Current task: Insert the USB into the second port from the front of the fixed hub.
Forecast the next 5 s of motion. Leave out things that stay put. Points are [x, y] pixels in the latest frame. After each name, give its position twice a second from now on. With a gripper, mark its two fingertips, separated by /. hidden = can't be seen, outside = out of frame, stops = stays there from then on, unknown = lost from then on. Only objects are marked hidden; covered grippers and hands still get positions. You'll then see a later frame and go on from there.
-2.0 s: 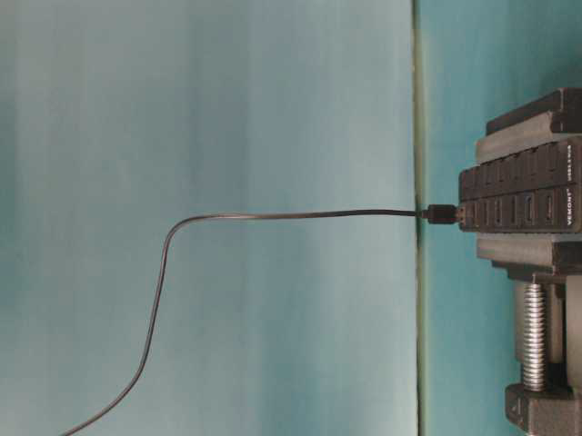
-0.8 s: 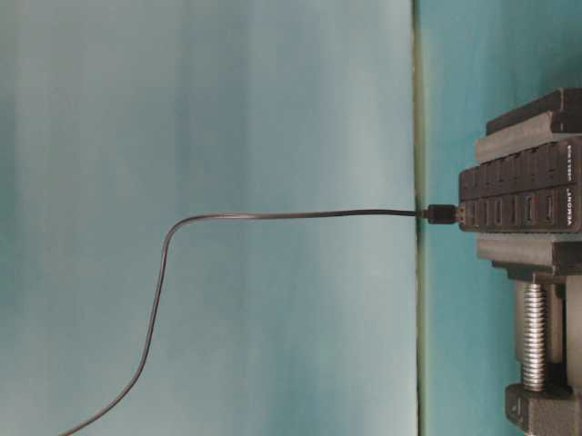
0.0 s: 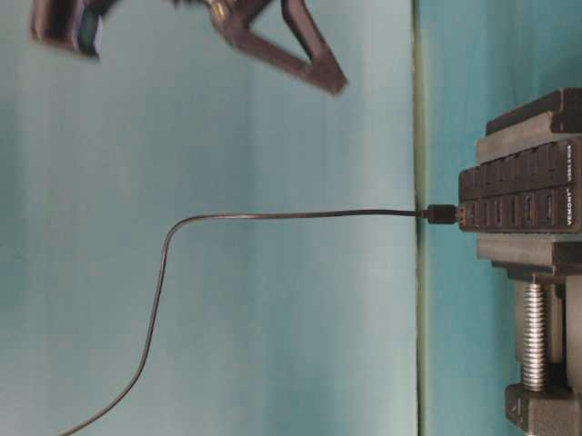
robot's right gripper: [331, 79]/[330, 79] [360, 144]/[359, 144] [391, 179]/[389, 179] [405, 196]/[403, 196] [409, 197]/[407, 197] [418, 199]/[398, 199] [436, 208]/[393, 206] [438, 231]/[396, 224] [441, 227]/[401, 221] [443, 224]/[413, 220] [439, 224]/[421, 223]

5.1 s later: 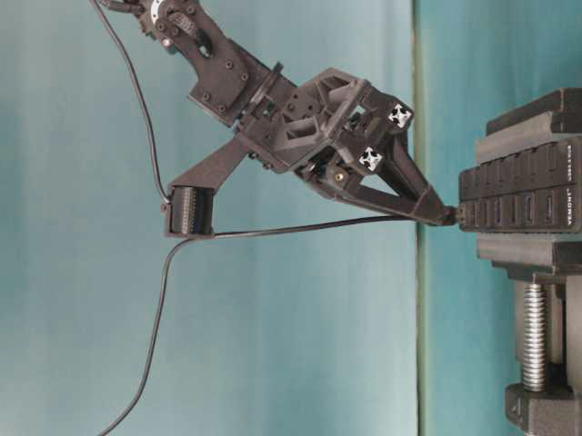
black USB plug with cable: [444, 216] [444, 216] [384, 213] [371, 204] [382, 209] [394, 213] [408, 215] [437, 211] [468, 215] [480, 214] [492, 212]
robot's right gripper: [437, 224]/[423, 223] [431, 225]/[426, 225] [374, 223]/[371, 222] [353, 212]/[350, 211] [351, 210]/[348, 209] [361, 212]/[358, 212] [386, 226]/[383, 225] [415, 220]/[411, 220] [449, 225]/[444, 225] [470, 223]/[464, 223] [477, 223]/[471, 223]

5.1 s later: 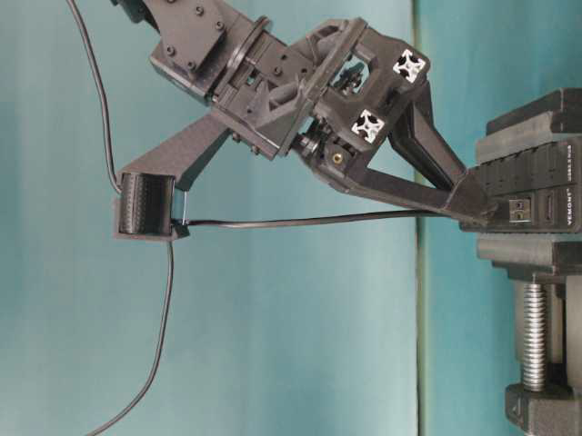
black USB plug with cable: [495, 212] [495, 211] [500, 208] [508, 206] stops
robot's right gripper: [479, 222]/[473, 222] [484, 214]/[479, 214] [491, 214]/[485, 214] [504, 202]/[497, 203] [508, 209]/[502, 209] [513, 203]/[507, 204] [514, 206]/[508, 206] [511, 202]/[504, 203] [524, 211]/[483, 214] [528, 209]/[481, 213] [522, 211]/[476, 215]

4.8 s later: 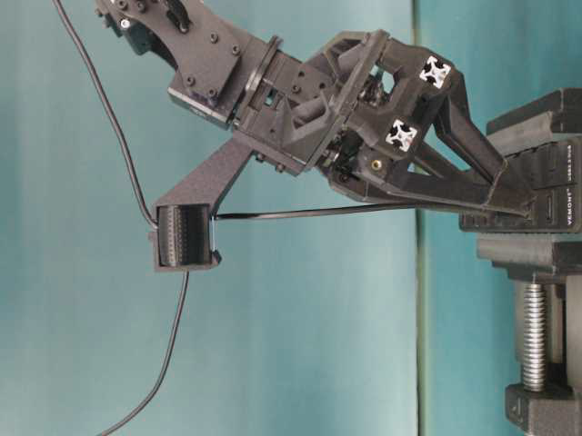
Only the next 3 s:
robot's right gripper: [528, 210]/[481, 213] [489, 208]/[448, 212] [449, 197]/[415, 202] [430, 181]/[399, 188] [431, 179]/[401, 186] [432, 179]/[402, 187] [436, 176]/[404, 185]

